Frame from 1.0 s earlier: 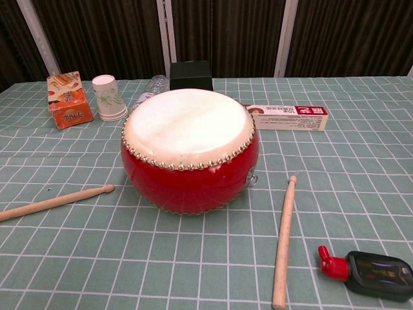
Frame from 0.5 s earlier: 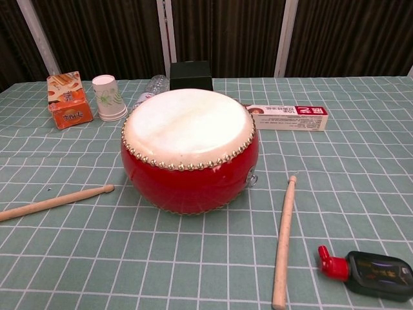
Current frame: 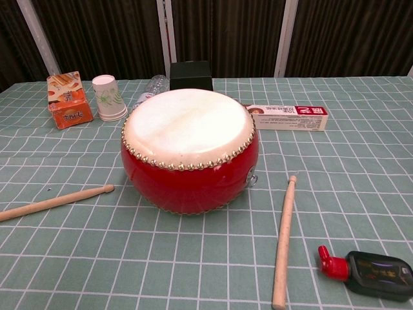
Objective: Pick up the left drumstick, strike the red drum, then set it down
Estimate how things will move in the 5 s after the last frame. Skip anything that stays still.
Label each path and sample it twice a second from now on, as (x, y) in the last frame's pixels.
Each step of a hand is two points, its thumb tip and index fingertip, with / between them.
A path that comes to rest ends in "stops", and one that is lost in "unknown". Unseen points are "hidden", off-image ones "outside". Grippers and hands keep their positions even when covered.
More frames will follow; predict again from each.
wooden drumstick: (54, 202) (54, 202) (54, 202) (54, 202) (54, 202) (54, 202) (54, 203) (50, 183) (30, 122) (54, 37) (85, 46)
left robot hand: outside outside outside (0, 211)/(2, 194) (8, 215)/(13, 201) (13, 220)/(16, 207) (15, 221)/(14, 209) (10, 204)/(10, 193) outside (34, 8)/(27, 0) (48, 57)/(45, 43)

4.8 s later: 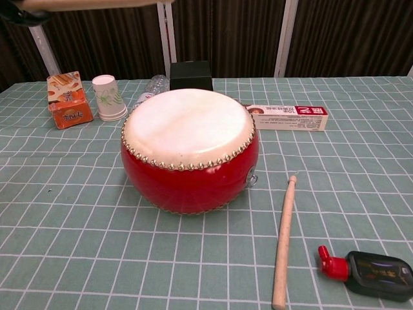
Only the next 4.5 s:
wooden drumstick: (85, 3) (84, 112) hidden (116, 28) (92, 40) (66, 72) (44, 167) (50, 199) (54, 229) (54, 229)
left robot hand: (49, 15)/(41, 0) (47, 119)/(50, 107) outside (76, 46)/(74, 25) (53, 59)/(51, 40) (28, 89)/(26, 72) (1, 176)/(3, 162) (9, 207)/(10, 194) (2, 181)/(21, 166) outside

